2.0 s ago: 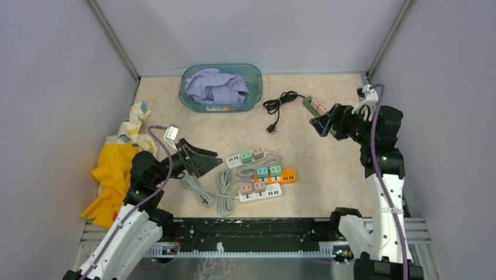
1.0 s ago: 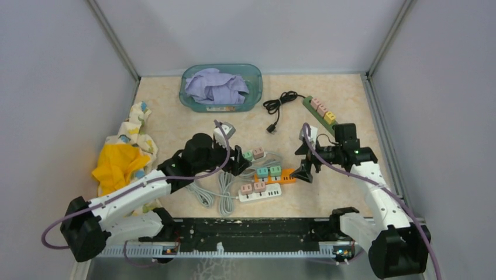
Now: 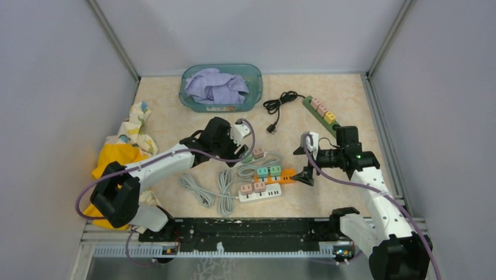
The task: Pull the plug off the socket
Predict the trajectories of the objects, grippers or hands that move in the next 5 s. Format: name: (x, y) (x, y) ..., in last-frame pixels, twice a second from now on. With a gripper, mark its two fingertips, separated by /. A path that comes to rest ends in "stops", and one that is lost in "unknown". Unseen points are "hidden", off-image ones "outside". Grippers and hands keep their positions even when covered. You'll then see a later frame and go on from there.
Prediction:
small white power strip: (246, 159) (246, 159) (246, 158) (247, 157) (249, 156) (249, 155) (249, 155) (252, 153) (261, 152) (276, 154) (281, 152)
green plug: (246, 156) (246, 156) hidden hidden (250, 153) (250, 153) (250, 153) (253, 150) (262, 148) (278, 149) (281, 149)
pink plug: (258, 153) (258, 153) (259, 153) (259, 152) (260, 150) (261, 149) (261, 149) (263, 146) (273, 145) (290, 148) (293, 151)
coiled grey cable: (260, 165) (260, 165) (260, 165) (260, 165) (260, 165) (260, 165) (260, 165) (261, 165) (267, 165) (278, 165) (280, 165)
robot's left gripper: (231, 146)/(241, 159) (238, 147)/(245, 158) (241, 152)/(247, 161) (244, 150)/(249, 159) (245, 147)/(252, 159) (237, 146)/(246, 161) (238, 148)/(245, 160) (241, 150)/(246, 159) (251, 145)/(256, 155) (268, 147)/(272, 157) (280, 149)/(280, 149)
robot's right gripper: (290, 177)/(293, 154) (290, 177)/(293, 154) (290, 177)/(293, 154) (290, 177)/(293, 154) (290, 177)/(293, 154) (290, 177)/(292, 154) (290, 177)/(292, 154) (289, 177)/(292, 154) (289, 176)/(292, 153) (294, 168)/(299, 147) (294, 166)/(301, 146)

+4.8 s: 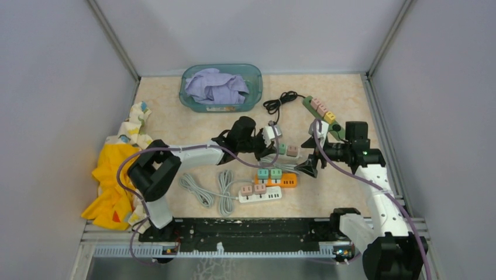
pink plug: (293, 151) (292, 150) (292, 150) (291, 149) (291, 149) (291, 149) (291, 149) (292, 147) (293, 143) stops
orange power strip: (276, 180) (276, 180) (276, 180) (276, 180) (276, 180) (276, 180) (276, 180) (277, 178) (279, 174) stops
teal plug: (263, 174) (263, 174) (263, 174) (263, 174) (263, 174) (263, 174) (263, 174) (264, 171) (267, 166) stops
green plug: (276, 174) (276, 174) (276, 174) (276, 174) (276, 174) (276, 174) (276, 174) (277, 171) (280, 166) stops
coiled grey cable: (280, 165) (279, 165) (279, 165) (279, 165) (279, 165) (279, 165) (279, 165) (281, 162) (284, 159) stops
pair of grey cable bundles: (209, 192) (209, 192) (209, 192) (209, 192) (209, 192) (209, 192) (209, 192) (212, 190) (215, 188) stops
robot's left gripper: (277, 152)/(277, 152) (276, 144)/(279, 152) (251, 152)/(259, 172) (242, 174)/(248, 191) (245, 180)/(250, 199) (248, 179)/(252, 201) (246, 178)/(251, 200) (246, 179)/(251, 200) (247, 181)/(251, 203) (247, 176)/(252, 198) (248, 176)/(253, 196)
robot's right gripper: (294, 167)/(301, 146) (294, 167)/(301, 146) (292, 178)/(294, 153) (282, 187)/(279, 165) (281, 184)/(279, 165) (286, 187)/(283, 169) (286, 189)/(282, 174) (285, 184)/(284, 173) (290, 178)/(293, 161) (286, 182)/(287, 162) (278, 193)/(274, 172)

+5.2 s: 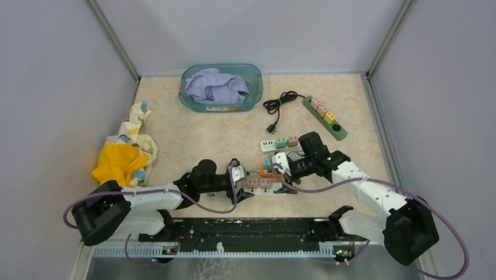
white power strip: (265, 189) (266, 189) (270, 192) (275, 195) (276, 193) (275, 194) (275, 194) (275, 194) stops
pink plug: (266, 183) (266, 183) (269, 185) (274, 188) stops
pink plug: (253, 183) (253, 184) (257, 186) (263, 188) stops
robot's left gripper: (250, 174)/(254, 194) (253, 178)/(255, 190) (259, 182)/(260, 189) (264, 186)/(265, 192) (265, 178)/(269, 197) (258, 177)/(263, 196) (261, 183)/(264, 197) (264, 186)/(266, 192) stops
robot's right gripper: (274, 192)/(270, 172) (269, 193)/(266, 177) (270, 193)/(268, 178) (277, 194)/(273, 180) (278, 195)/(274, 180) (274, 193)/(271, 179) (273, 192)/(271, 184) stops

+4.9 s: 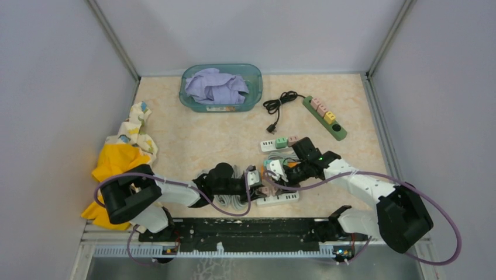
pink plug: (276, 190) (277, 189) (277, 187) (278, 165) (279, 152) hidden hidden hidden hidden hidden (191, 128)
robot's left gripper: (265, 188)/(266, 194) (266, 188)/(267, 194) (268, 188)/(268, 194) (261, 165)/(269, 187) (255, 143)/(270, 155) (272, 143)/(290, 158) (268, 146)/(283, 159) (270, 147)/(279, 154) (228, 144)/(236, 145) (200, 140)/(208, 135) (185, 132)/(196, 122)
robot's right gripper: (275, 193)/(273, 187) (275, 192)/(273, 186) (276, 190)/(274, 184) (280, 165)/(280, 159) (278, 148)/(279, 148) (277, 148)/(278, 149) (277, 148)/(278, 149) (276, 148)/(278, 150) (279, 153)/(285, 144) stops

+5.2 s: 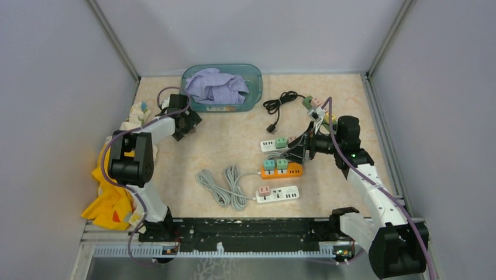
robot's left gripper: (183, 135)/(197, 122) (194, 146)/(208, 136) (232, 157)/(237, 165) (250, 170)/(250, 183) (264, 176)/(270, 194) (267, 178)/(272, 192) (267, 185)/(269, 193) stops
robot's right gripper: (281, 154)/(288, 144) (282, 156)/(288, 144) (285, 172)/(286, 153) (286, 176)/(286, 156) (286, 176)/(286, 156) (286, 176)/(286, 156) (286, 177)/(286, 156) (287, 182)/(287, 161) (287, 199)/(282, 177) (286, 199)/(281, 181) (284, 197)/(281, 185)

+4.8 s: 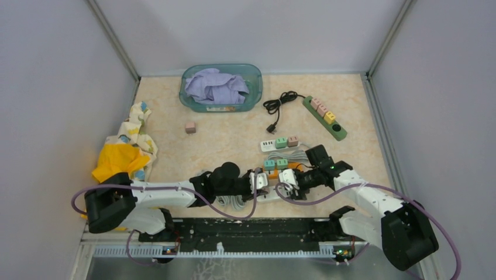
pink plug: (263, 189) (263, 189) (264, 188) (260, 186) (260, 185) (257, 181) (259, 183) (260, 182) (260, 181) (255, 179) (253, 176)
robot's left gripper: (267, 186)/(268, 192) (266, 186)/(267, 192) (266, 184)/(268, 190) (266, 183)/(268, 189) (264, 182)/(266, 188) (260, 179)/(261, 185) (262, 178)/(263, 185) (266, 181)/(267, 187) (262, 178)/(264, 184) (257, 179)/(259, 185) (235, 157)/(240, 160)

